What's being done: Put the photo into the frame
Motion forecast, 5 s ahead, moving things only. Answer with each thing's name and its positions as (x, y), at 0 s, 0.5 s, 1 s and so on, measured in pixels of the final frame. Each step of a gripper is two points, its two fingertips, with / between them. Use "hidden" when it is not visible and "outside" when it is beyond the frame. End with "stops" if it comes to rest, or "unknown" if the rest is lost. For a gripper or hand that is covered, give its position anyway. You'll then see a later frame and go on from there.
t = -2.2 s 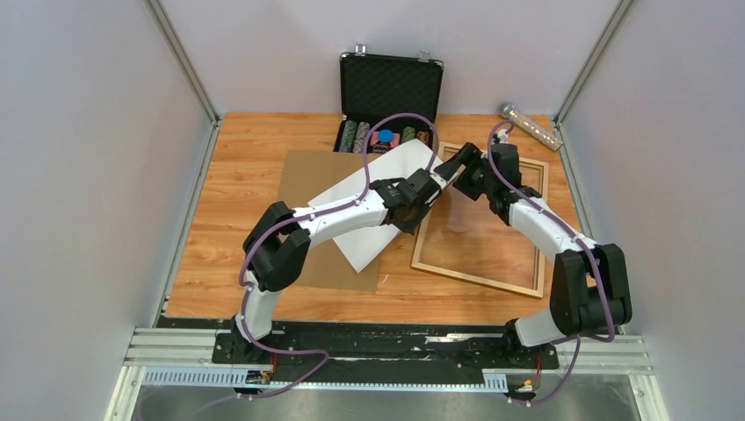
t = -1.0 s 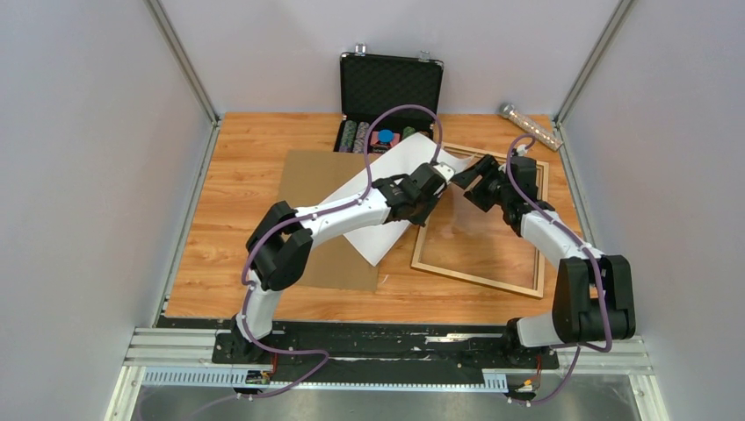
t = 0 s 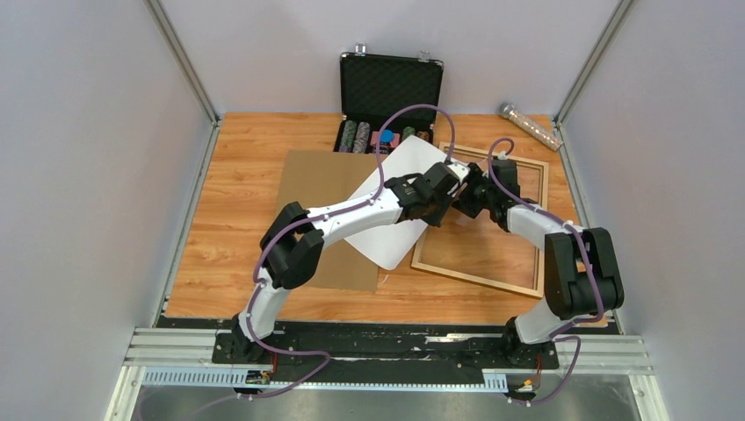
white photo sheet: (403, 199) (407, 204) (417, 203) (453, 206) (477, 209) (485, 209) stops
robot's left gripper: (437, 216)/(440, 218) (432, 215)/(451, 228) (419, 218)/(442, 235) (411, 193)/(432, 215) (411, 196)/(430, 220) stops
robot's right gripper: (439, 189)/(451, 202) (442, 188)/(448, 195) (469, 186)/(469, 187) (499, 185)/(500, 185) (529, 188)/(530, 189) (538, 188)/(539, 188) (540, 182)/(541, 182) (534, 188)/(535, 188) (541, 178)/(541, 178) (536, 184)/(537, 184) (530, 187)/(531, 187)

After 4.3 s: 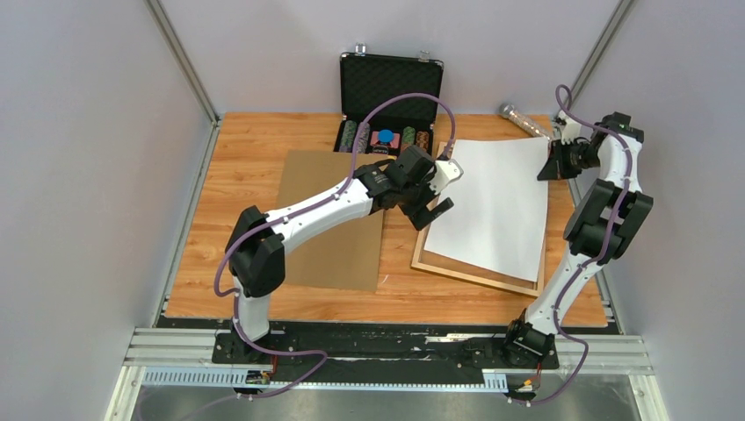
robot's left gripper: (413, 193)/(431, 220) (413, 194)/(431, 221) (413, 194)/(431, 221) (413, 194)/(431, 221) (411, 196)/(429, 223) (411, 197)/(429, 224) (410, 198)/(428, 225) (410, 198)/(428, 225) (409, 199)/(427, 225) (404, 196)/(422, 223) (380, 194)/(399, 221)
robot's right gripper: (539, 179)/(540, 179) (531, 186)/(532, 186) (528, 191)/(529, 191) (528, 193)/(532, 194) (530, 193)/(532, 193) (532, 196)/(535, 197) (532, 194)/(535, 195) (530, 189)/(535, 190) (527, 190)/(541, 192) (532, 184)/(553, 186) (514, 175)/(541, 175)

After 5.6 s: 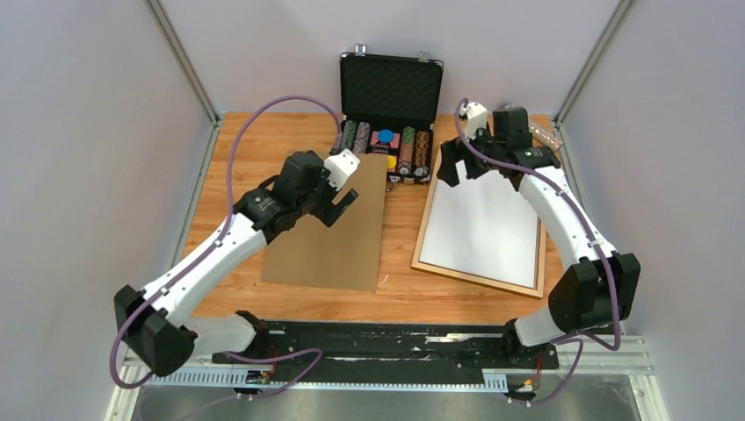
robot's left gripper: (312, 180)/(338, 205) (268, 181)/(301, 203) (238, 184)/(274, 197) (229, 182)/(264, 190) (223, 194)/(255, 198) (233, 199)/(262, 201) (258, 206)/(281, 206) (269, 205)/(289, 204) (281, 212)/(296, 210) (282, 205)/(291, 204) (283, 186)/(283, 186)
robot's right gripper: (439, 175)/(465, 161) (431, 187)/(458, 168) (440, 205)/(468, 184) (421, 204)/(446, 185) (388, 192)/(411, 177) (374, 204)/(396, 198) (370, 205)/(392, 202) (368, 212)/(389, 211) (366, 214)/(385, 215) (365, 214)/(384, 215) (371, 210)/(389, 211)

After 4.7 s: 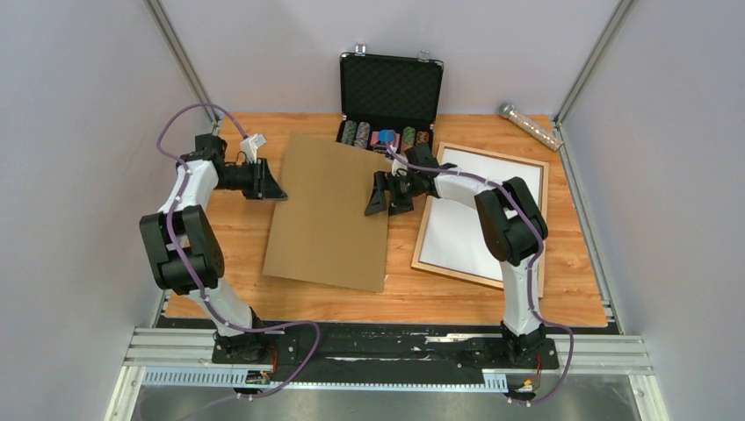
brown backing board: (332, 213) (328, 207) (324, 201) (320, 195) (322, 193) (328, 193) (340, 193) (354, 193) (362, 193) (374, 200) (386, 212)
robot's left gripper: (283, 196)/(287, 196) (284, 183)/(284, 183) (283, 169)/(283, 169) (295, 158)/(295, 158) (304, 159)/(314, 161) (316, 163)/(339, 170) (335, 170)/(355, 183) (345, 178)/(363, 193) (340, 177)/(359, 194) (331, 175)/(353, 193) (327, 174)/(351, 192)
robot's right gripper: (367, 213)/(385, 214) (375, 207)/(392, 209) (376, 195)/(390, 193) (373, 183)/(386, 182) (373, 187)/(384, 186) (363, 166)/(373, 167) (359, 159)/(368, 166) (354, 156)/(363, 162) (359, 160)/(373, 166) (367, 173)/(382, 177) (397, 181)/(409, 186)

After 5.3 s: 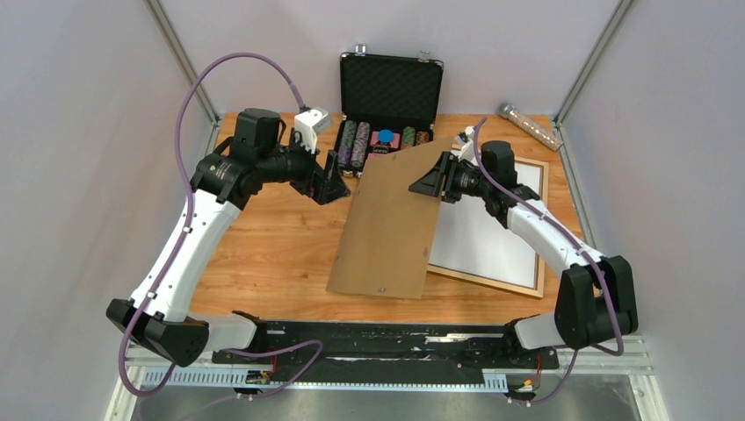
brown backing board: (391, 219) (394, 221) (393, 222) (390, 223) (402, 208) (430, 205) (470, 206) (498, 204) (504, 212) (507, 211) (510, 209)
robot's left gripper: (327, 174)/(350, 191) (324, 172)/(348, 191) (322, 172)/(347, 190) (322, 172)/(346, 191) (321, 172)/(346, 191) (323, 173)/(347, 191) (333, 169)/(357, 185) (339, 166)/(361, 181) (343, 168)/(366, 182) stops
robot's right gripper: (409, 188)/(418, 192) (421, 186)/(428, 190) (422, 197)/(428, 198) (425, 199)/(428, 200) (437, 184)/(438, 185) (466, 176)/(467, 177) (512, 182)/(512, 183) (545, 185)/(545, 186) (551, 191)/(551, 192) (555, 188)/(555, 189) (556, 186)/(556, 187)

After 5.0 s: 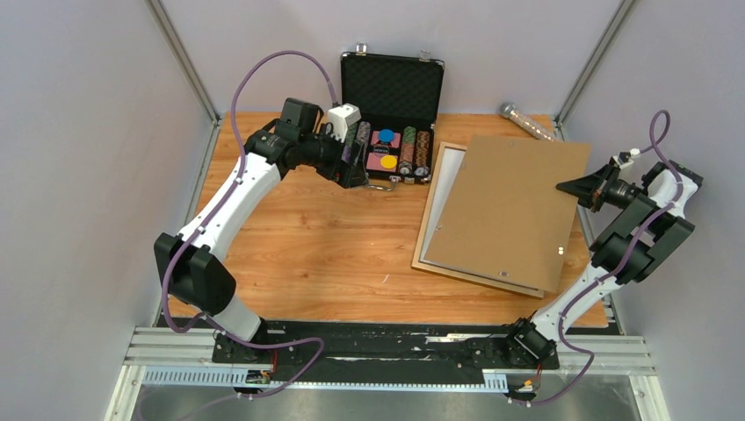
brown backing board: (510, 209) (494, 214) (494, 211) (494, 209) (493, 207) (490, 206) (487, 207) (485, 209) (484, 212) stops
robot's right gripper: (556, 186)/(555, 187) (537, 190)/(537, 191) (536, 186)/(536, 187) (536, 183)/(536, 184) (533, 180)/(533, 181) (531, 180)/(531, 181) (529, 183)/(529, 184) (527, 185)/(527, 186) (525, 188)/(525, 189) stops

